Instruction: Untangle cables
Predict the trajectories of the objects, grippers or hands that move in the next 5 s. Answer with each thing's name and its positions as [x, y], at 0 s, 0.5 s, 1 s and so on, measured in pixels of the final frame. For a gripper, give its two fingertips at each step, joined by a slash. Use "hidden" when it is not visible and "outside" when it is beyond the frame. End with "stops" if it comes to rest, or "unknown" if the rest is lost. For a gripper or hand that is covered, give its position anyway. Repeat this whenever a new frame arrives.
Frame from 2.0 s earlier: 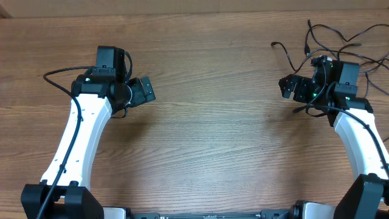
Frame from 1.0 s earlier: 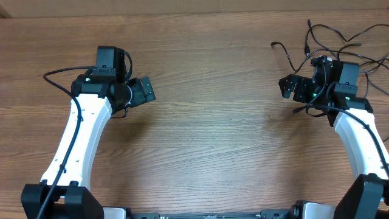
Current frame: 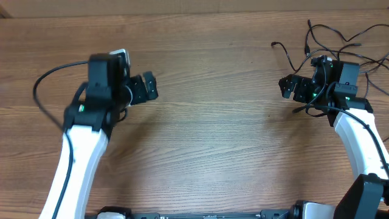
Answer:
robot's left gripper: [125, 87]/[155, 80] [109, 89]/[141, 86] [104, 93]/[138, 95] [98, 104]/[134, 108] [98, 118]/[134, 122] [108, 126]/[140, 126] stops

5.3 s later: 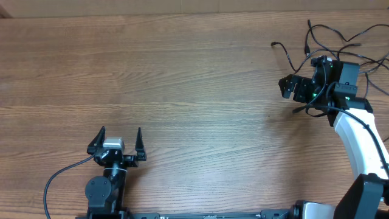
robot's right gripper: [281, 83]/[307, 88] [281, 83]/[306, 88] [290, 74]/[318, 78] [279, 92]/[309, 91] [273, 117]/[300, 114] [267, 123]/[294, 121] [275, 124]/[306, 120] stops

